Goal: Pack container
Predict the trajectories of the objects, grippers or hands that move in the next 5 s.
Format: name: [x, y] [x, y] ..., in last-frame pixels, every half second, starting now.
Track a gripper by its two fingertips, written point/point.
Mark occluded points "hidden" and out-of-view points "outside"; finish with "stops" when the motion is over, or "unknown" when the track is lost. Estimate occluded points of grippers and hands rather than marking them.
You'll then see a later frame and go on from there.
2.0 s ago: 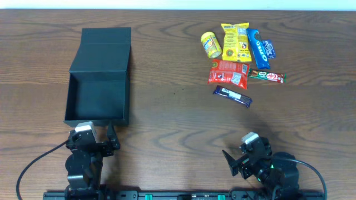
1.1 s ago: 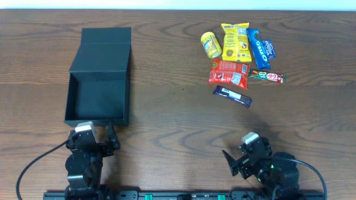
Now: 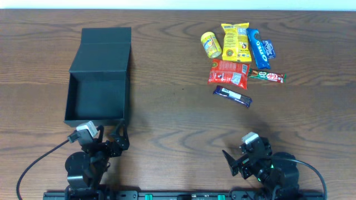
black box with hinged lid: [99, 77] [99, 77] [99, 77] [108, 71] [118, 64] [147, 60] [161, 60] [164, 62] [164, 62] [166, 62] [173, 62]
left gripper: [102, 126]/[123, 121] [100, 118]/[122, 116] [113, 102]/[133, 103] [125, 92]/[139, 93] [136, 83]/[144, 84] [168, 81]/[175, 82] [182, 79]/[197, 81] [166, 70]/[188, 72] [141, 72]/[163, 74] [135, 81]/[150, 82] [144, 84]/[152, 84]

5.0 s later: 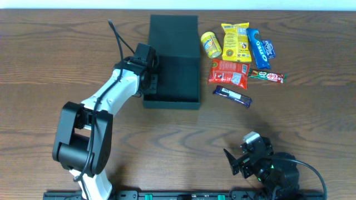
black box with hinged lid: [173, 62] [180, 65] stops
left gripper: [144, 84]/[152, 84] [151, 85]/[158, 86] [151, 85]/[159, 86] [149, 84]/[161, 84] [136, 82]/[156, 83] [127, 96]/[149, 98] [126, 101]/[149, 103] [127, 101]/[149, 103] [132, 94]/[154, 97] [135, 87]/[157, 89] [137, 81]/[160, 83]
right gripper: [224, 148]/[244, 141] [224, 148]/[244, 141] [224, 148]/[244, 141] [224, 148]/[244, 141] [224, 148]/[244, 141] [224, 148]/[244, 141] [224, 148]/[244, 141] [217, 141]/[239, 128] [229, 116]/[252, 111] [268, 58]/[289, 54] [266, 24]/[285, 22]

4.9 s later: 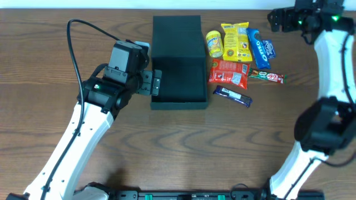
blue Oreo pack: [259, 49] [259, 49] [259, 49] [259, 49] [259, 49] [259, 49] [256, 49] [255, 49] [263, 23] [205, 38] [181, 56]
left gripper: [137, 81]/[160, 83] [137, 81]/[160, 83] [137, 81]/[159, 83] [136, 82]/[159, 84] [136, 82]/[159, 84] [136, 82]/[159, 84] [136, 82]/[159, 84] [136, 82]/[158, 84] [129, 77]/[151, 78] [90, 67]/[112, 66] [81, 68]/[102, 69]
right gripper: [270, 21]/[289, 20] [251, 34]/[269, 32] [252, 43]/[269, 40] [253, 45]/[268, 43] [255, 45]/[266, 43] [255, 45]/[265, 43] [251, 48]/[262, 47] [251, 48]/[261, 46] [257, 27]/[269, 26] [206, 48]/[213, 38] [187, 64]/[191, 53]

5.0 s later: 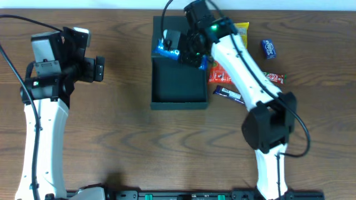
blue Oreo pack: [181, 56] [180, 62] [178, 67] [178, 73] [178, 75] [177, 76] [178, 73] [179, 70] stops
left gripper: [81, 68]/[102, 69] [82, 68]/[102, 70] [82, 68]/[103, 70] [82, 68]/[103, 70] [82, 68]/[103, 70] [82, 68]/[103, 70] [82, 68]/[103, 70] [83, 68]/[103, 70] [89, 68]/[109, 71] [102, 69]/[121, 74] [115, 70]/[133, 77]
right gripper: [187, 64]/[191, 53] [186, 69]/[189, 58] [185, 73]/[187, 63] [185, 78]/[186, 68] [186, 82]/[188, 71] [186, 84]/[189, 73] [185, 84]/[190, 71] [185, 82]/[192, 66] [190, 77]/[199, 64] [203, 69]/[218, 62] [217, 62]/[236, 60]

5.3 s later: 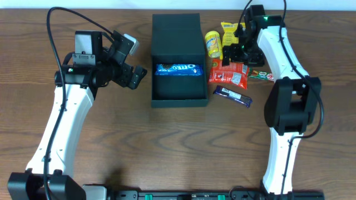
red snack bag: [229, 73] [228, 73] [227, 73] [228, 63] [209, 67] [191, 70] [188, 77] [189, 81] stops
left gripper: [122, 71]/[140, 79] [122, 71]/[140, 79] [122, 71]/[140, 79] [122, 71]/[140, 79] [118, 70]/[136, 76] [114, 68]/[132, 74] stops
right gripper: [225, 57]/[248, 58] [227, 65]/[243, 65] [229, 66]/[241, 66] [233, 56]/[242, 56] [215, 57]/[223, 60] [197, 58]/[205, 64] [192, 64]/[201, 68] [191, 68]/[200, 72] [190, 69]/[198, 73] [189, 69]/[197, 75] [189, 72]/[197, 80]

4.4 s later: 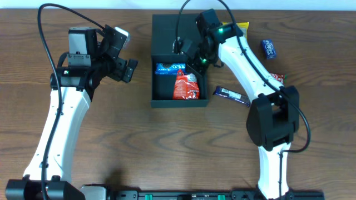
left gripper: [114, 67]/[132, 72] [114, 67]/[132, 72] [114, 67]/[132, 72] [115, 68]/[132, 72] [121, 71]/[134, 74] [132, 74]/[137, 75] [136, 76]/[141, 78] [139, 78]/[144, 81] [140, 80]/[145, 83] stops
right gripper: [189, 69]/[196, 74] [189, 72]/[197, 79] [189, 74]/[198, 84] [193, 68]/[202, 78] [206, 62]/[214, 67] [212, 76]/[218, 75] [204, 79]/[209, 79] [202, 72]/[207, 72] stops

